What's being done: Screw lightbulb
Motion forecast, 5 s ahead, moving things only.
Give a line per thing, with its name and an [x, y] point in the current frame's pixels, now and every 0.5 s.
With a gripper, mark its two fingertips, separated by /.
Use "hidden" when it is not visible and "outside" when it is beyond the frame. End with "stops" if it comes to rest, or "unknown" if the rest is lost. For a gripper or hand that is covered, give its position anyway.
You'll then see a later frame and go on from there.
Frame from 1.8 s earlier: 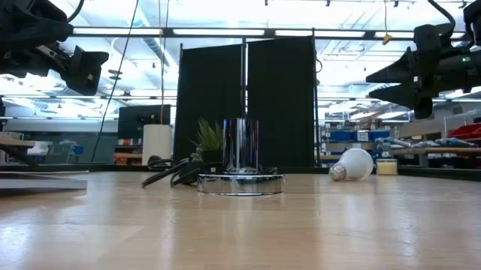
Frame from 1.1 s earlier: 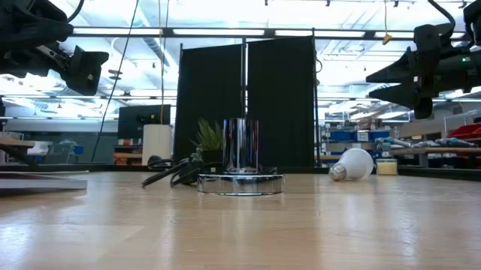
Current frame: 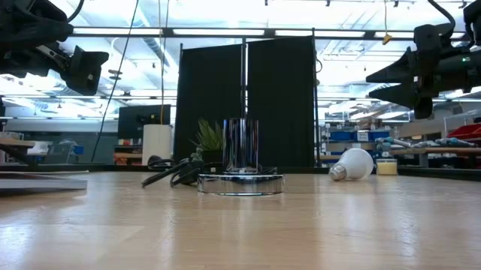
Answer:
robot's left gripper: [107, 58]/[71, 32] [107, 58]/[71, 32] [107, 58]/[71, 32] [116, 46]/[88, 19] [117, 37]/[92, 4] [123, 44]/[104, 11] [126, 51]/[113, 20] [126, 56]/[108, 28] [147, 68]/[145, 47] [167, 57]/[165, 31] [184, 38]/[185, 13]
robot's right gripper: [366, 81]/[369, 95] [366, 81]/[369, 95] [366, 81]/[369, 95] [366, 81]/[369, 95] [366, 74]/[370, 87] [366, 64]/[369, 80] [367, 60]/[369, 77] [368, 46]/[364, 66] [350, 41]/[347, 54] [333, 37]/[329, 49] [327, 34]/[322, 45]

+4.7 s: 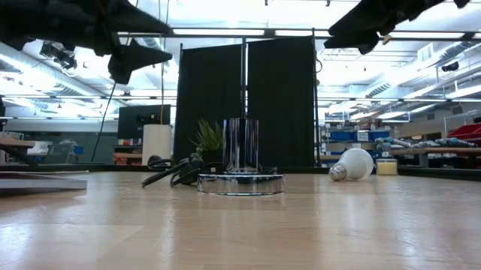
robot's left gripper: [173, 54]/[171, 28] [191, 32]/[193, 9] [193, 38]/[196, 19] [193, 37]/[196, 20] [194, 29]/[192, 20] [180, 70]/[176, 55] [187, 111]/[186, 101] [200, 129]/[202, 126] [232, 138]/[241, 143] [243, 153]/[254, 160] [245, 156]/[255, 159]
robot's right gripper: [328, 34]/[324, 45] [333, 45]/[328, 56] [331, 73]/[326, 80] [323, 66]/[319, 75] [335, 63]/[326, 70] [348, 71]/[334, 79] [350, 76]/[338, 84] [350, 77]/[338, 84] [354, 101]/[337, 103] [357, 121]/[340, 121] [362, 134]/[339, 132]

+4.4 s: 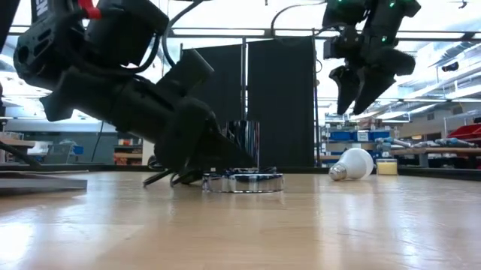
white lightbulb: [352, 164] [352, 164] [352, 164] [352, 164] [352, 164] [360, 163] [354, 137] [342, 104] [331, 78] [319, 63] [307, 57]
robot's left gripper: [242, 153]/[253, 161] [245, 156]/[255, 160] [245, 156]/[256, 160] [245, 156]/[255, 160] [243, 160]/[253, 165] [243, 160]/[253, 165] [246, 144]/[257, 144] [247, 97]/[256, 94] [275, 56]/[286, 52] [282, 49]/[293, 46] [275, 59]/[286, 57]
robot's right gripper: [355, 116]/[340, 115] [360, 134]/[339, 132] [370, 138]/[344, 136] [367, 160]/[341, 156] [362, 177]/[336, 170] [366, 180]/[347, 175] [360, 153]/[343, 152] [334, 96]/[321, 104] [323, 63]/[312, 84] [310, 69]/[298, 92] [286, 35]/[277, 59]

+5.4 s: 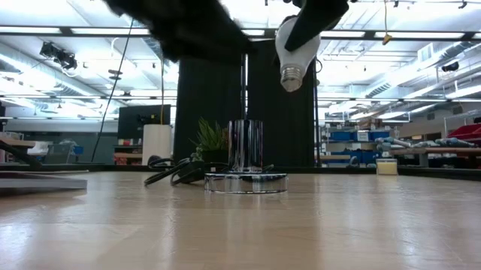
white lightbulb: [297, 51] [282, 49] [263, 59] [262, 79] [261, 88] [259, 95] [262, 98] [265, 100] [271, 97] [271, 97] [276, 95]
chrome lamp base: [246, 160] [246, 160] [246, 160] [254, 160] [256, 160] [254, 160] [254, 160] [254, 160] [261, 160] [264, 160] [274, 159]
black power cord: [186, 172] [186, 172] [186, 172] [191, 172] [194, 172] [190, 171] [190, 171] [190, 171] [198, 171] [201, 171] [210, 171]
robot's left gripper: [241, 63]/[253, 52] [210, 116]/[220, 108] [227, 130]/[238, 126] [241, 136]/[255, 134] [247, 137]/[262, 136] [250, 137]/[264, 138] [252, 139]/[262, 139] [252, 139]/[263, 138] [262, 137]/[269, 139] [265, 134]/[272, 135] [281, 129]/[289, 128]
robot's right gripper: [287, 50]/[275, 65] [270, 50]/[258, 63] [250, 56]/[238, 68] [251, 81]/[240, 88] [251, 93]/[240, 96] [246, 102]/[235, 100] [248, 115]/[238, 109] [254, 118]/[242, 114] [264, 114]/[249, 113] [263, 114]/[250, 114] [277, 112]/[260, 114]

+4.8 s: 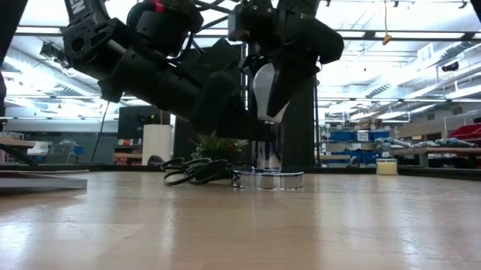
white lightbulb: [272, 95] [282, 94] [285, 93] [283, 93] [283, 94] [285, 97] [288, 101] [290, 102] [292, 101] [292, 100] [289, 97]
chrome lamp base: [268, 159] [282, 158] [288, 157] [287, 157] stops
black power cord: [205, 171] [217, 171] stops
robot's left gripper: [270, 131]/[277, 132] [286, 132]/[295, 131] [286, 132]/[295, 131] [284, 133]/[294, 132] [283, 134]/[293, 132] [282, 138]/[292, 137] [282, 139]/[291, 138] stops
robot's right gripper: [271, 117]/[255, 117] [288, 115]/[270, 118] [277, 114]/[263, 115] [266, 114]/[275, 117] [264, 113]/[273, 116] [278, 113]/[262, 113] [291, 113]/[253, 110] [291, 107]/[254, 106] [314, 94]/[276, 96] [309, 109]/[273, 110] [300, 121]/[273, 123]

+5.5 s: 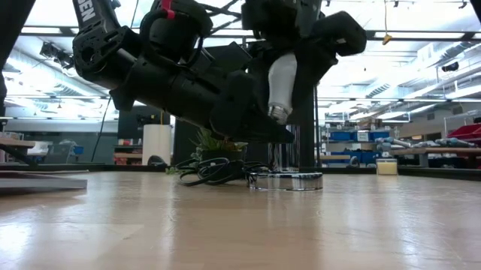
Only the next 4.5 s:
white lightbulb: [286, 87] [291, 89] [288, 87] [285, 85] [286, 93] [282, 94] [282, 97] stops
robot's left gripper: [282, 142]/[291, 141] [281, 137]/[291, 136] [278, 126]/[289, 125] [270, 127]/[282, 127] [265, 141]/[280, 139] [275, 138]/[289, 139] [277, 137]/[288, 138] [277, 136]/[291, 136] [276, 139]/[290, 138] [276, 141]/[290, 139]
robot's right gripper: [293, 107]/[266, 108] [301, 108]/[273, 107] [298, 104]/[270, 106] [290, 101]/[264, 103] [291, 113]/[265, 113] [284, 114]/[260, 113] [285, 118]/[266, 119] [269, 119]/[266, 121] [263, 118]/[268, 121] [255, 114]/[262, 120]

